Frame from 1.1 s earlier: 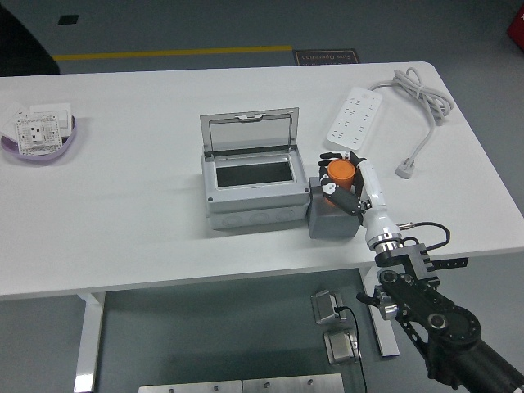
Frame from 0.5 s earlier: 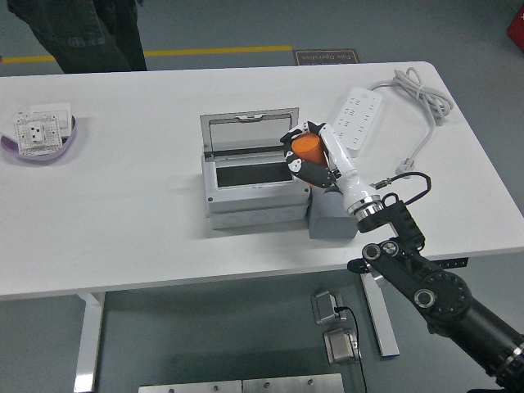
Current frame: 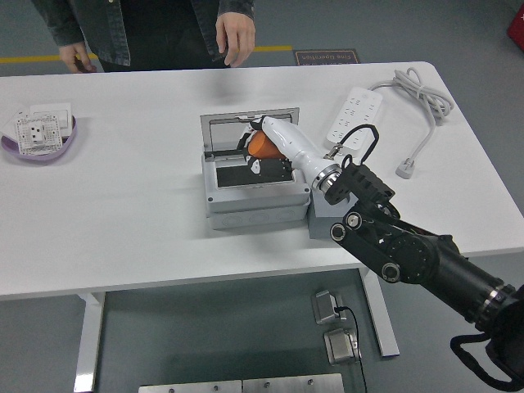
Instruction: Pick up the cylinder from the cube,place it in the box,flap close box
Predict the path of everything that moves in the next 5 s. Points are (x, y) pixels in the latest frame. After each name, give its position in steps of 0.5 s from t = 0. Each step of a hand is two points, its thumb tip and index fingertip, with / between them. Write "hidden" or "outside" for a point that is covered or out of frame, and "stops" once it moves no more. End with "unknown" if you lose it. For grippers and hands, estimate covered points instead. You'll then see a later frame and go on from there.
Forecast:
orange cylinder: (271, 150) (264, 159) (262, 169) (259, 174) stops
transparent hinged box lid: (250, 132) (250, 132) (250, 132) (250, 132) (250, 132) (250, 132) (250, 136) (251, 150) (254, 167) stops
white and black robot hand: (248, 159)/(246, 131) (241, 168)/(236, 141) (241, 176)/(229, 134) (242, 164)/(235, 100) (241, 117)/(251, 53) (251, 116)/(257, 67) (254, 144)/(253, 101) (251, 168)/(246, 124) (251, 192)/(246, 150) (262, 190)/(258, 148) (316, 160)/(323, 115)
human hand on the right: (221, 52)/(227, 65) (236, 111)/(241, 125) (238, 120)/(244, 140) (237, 116)/(244, 143) (236, 115)/(244, 142) (235, 115)/(244, 143) (234, 114)/(244, 143) (234, 112)/(244, 143) (233, 111)/(244, 143) (102, 68)/(111, 74) outside
human hand on the left: (91, 70)/(84, 77) outside (147, 34)/(151, 38) outside outside outside outside outside outside outside outside

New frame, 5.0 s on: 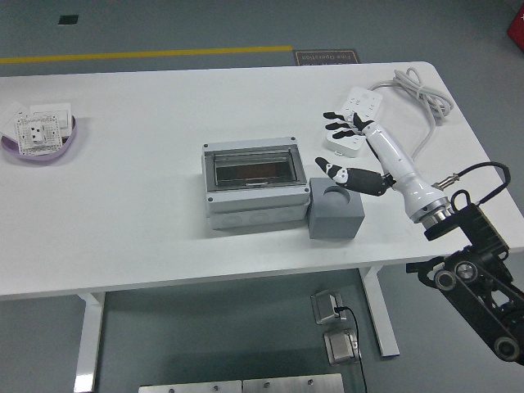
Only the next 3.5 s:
white and black robot hand: (316, 160)/(323, 115) (391, 136)/(409, 99) (416, 131)/(439, 98) (427, 126)/(451, 94) (434, 123)/(460, 91) (438, 121)/(463, 92) (440, 119)/(462, 95) (441, 118)/(460, 96)

